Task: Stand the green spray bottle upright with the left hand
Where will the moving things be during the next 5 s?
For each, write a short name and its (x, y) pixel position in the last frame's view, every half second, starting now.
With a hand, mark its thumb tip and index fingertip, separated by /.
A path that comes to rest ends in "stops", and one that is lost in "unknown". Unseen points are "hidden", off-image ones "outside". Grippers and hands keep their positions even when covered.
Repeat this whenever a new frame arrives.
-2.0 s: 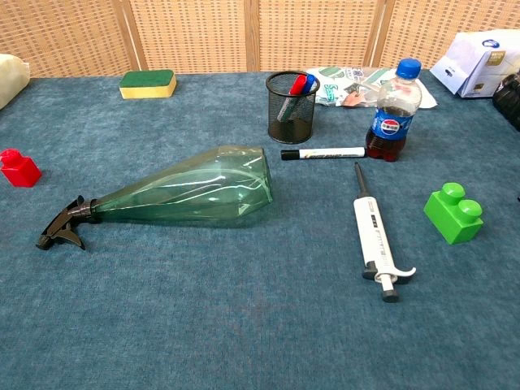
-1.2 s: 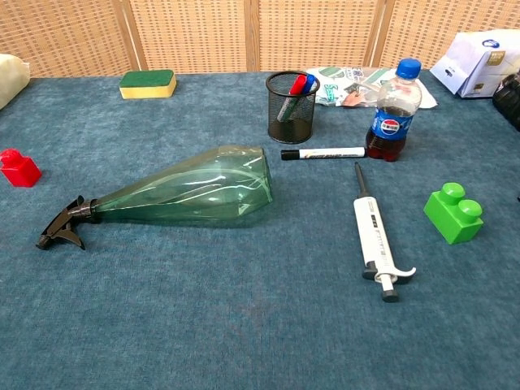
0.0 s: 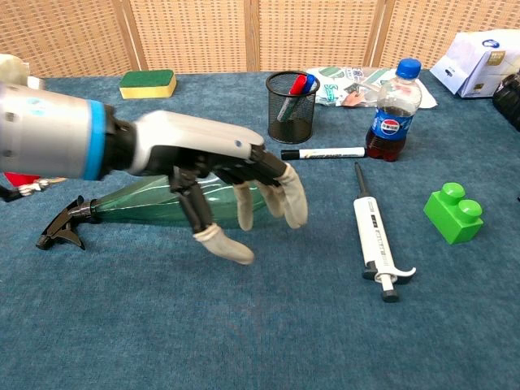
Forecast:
green spray bottle: (180, 193) (177, 193) (164, 175) (157, 161) (160, 166) stops
left robot hand: (250, 258)/(299, 223) (281, 226)/(309, 203) (253, 168)/(277, 140) (204, 125)/(228, 93) (161, 76)/(192, 39) (67, 111)/(133, 44) (61, 158)/(131, 102) (65, 174)/(125, 97) (82, 163)/(139, 87) (112, 158)/(168, 86) (128, 164)/(180, 95)

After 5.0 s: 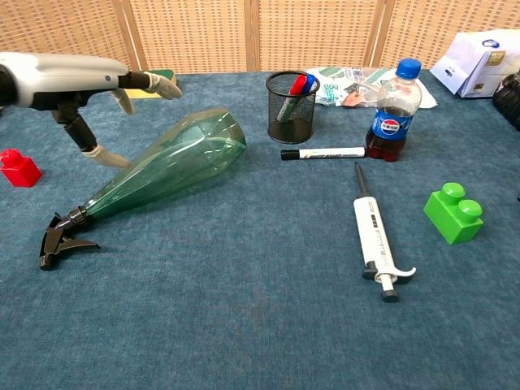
green spray bottle: (162, 167) (163, 167) (156, 166) (141, 157) (100, 150) (122, 139) (139, 150) (142, 158) (141, 156) stops
left robot hand: (128, 164)/(180, 95) (169, 175)/(206, 110) (176, 179)/(204, 116) (167, 161)/(181, 99) (128, 138)/(122, 91) (142, 116)/(123, 86) (153, 120)/(137, 89) (146, 108)/(145, 62) (112, 124)/(153, 60) (67, 156)/(141, 93) (55, 161)/(133, 109)

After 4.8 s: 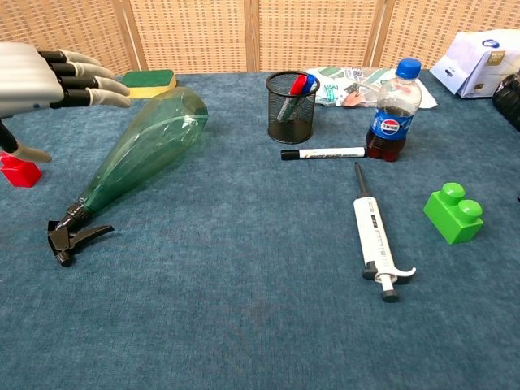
green spray bottle: (140, 154) (140, 154) (140, 154) (148, 153) (169, 148) (183, 146) (186, 146) (186, 146) (186, 146) (186, 145) (184, 139)
left robot hand: (50, 158)/(128, 103) (63, 166)/(141, 119) (77, 175)/(153, 134) (99, 181)/(175, 150) (131, 179)/(204, 140) (159, 174)/(229, 116) (160, 178)/(233, 116) (147, 189)/(225, 148) (157, 192)/(225, 164) (164, 194)/(216, 176) (174, 188)/(201, 175)

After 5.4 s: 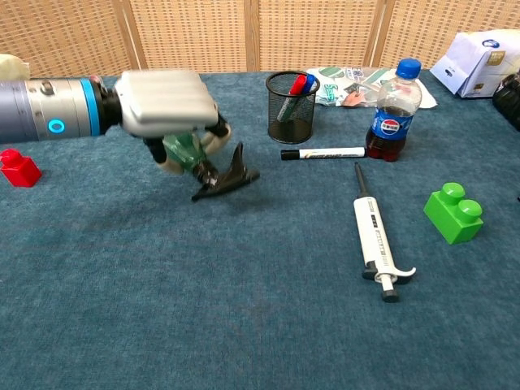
green spray bottle: (175, 128) (169, 80) (153, 66) (148, 77) (153, 93) (159, 101) stops
left robot hand: (181, 171)/(204, 152) (182, 90)/(195, 58) (154, 34)/(157, 8) (131, 14)/(124, 2) (125, 22)/(115, 3) (136, 38)/(120, 9) (141, 50)/(124, 16) (132, 56)/(123, 17) (112, 61)/(110, 12) (51, 70)/(64, 2) outside

